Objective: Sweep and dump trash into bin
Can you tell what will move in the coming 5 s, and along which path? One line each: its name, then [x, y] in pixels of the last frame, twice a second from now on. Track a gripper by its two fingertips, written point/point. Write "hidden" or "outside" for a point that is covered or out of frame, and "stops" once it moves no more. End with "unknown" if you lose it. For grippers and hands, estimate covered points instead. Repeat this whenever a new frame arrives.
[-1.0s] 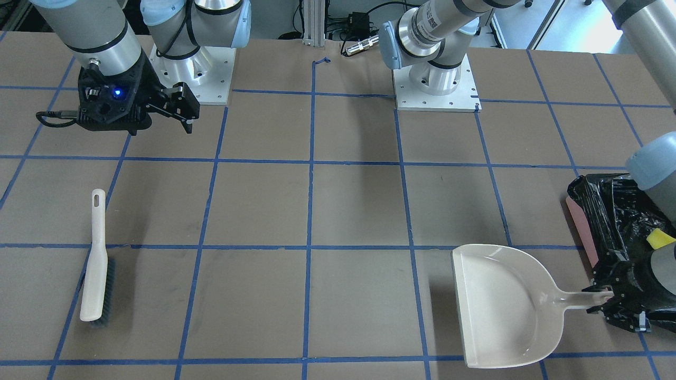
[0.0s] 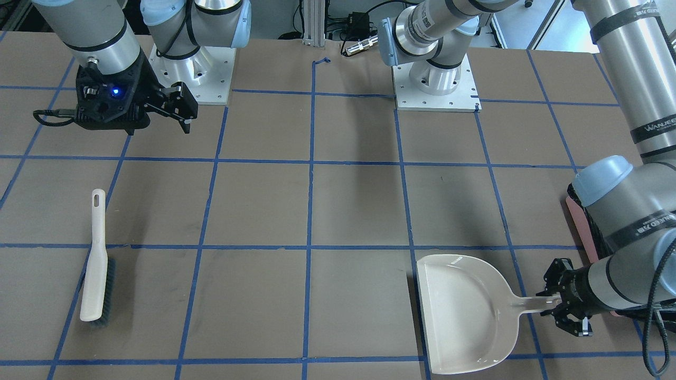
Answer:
white plastic dustpan: [477, 312] [471, 303] [466, 296] stops
robot's left gripper: [540, 297]/[545, 313] [532, 292]/[535, 307] [524, 287]/[526, 302] [522, 288]/[524, 303] [523, 287]/[526, 303] [523, 274]/[531, 315] [542, 277]/[554, 322] [567, 274]/[584, 322] [574, 255]/[574, 301] [562, 223]/[529, 255] [527, 192]/[477, 208]
robot's right gripper: [186, 130]/[135, 131] [184, 129]/[133, 130] [184, 128]/[133, 129] [185, 125]/[134, 126] [199, 124]/[148, 124] [206, 123]/[156, 123] [204, 125]/[153, 125] [200, 125]/[149, 125] [200, 125]/[149, 126] [195, 127]/[144, 128] [194, 126]/[143, 127]

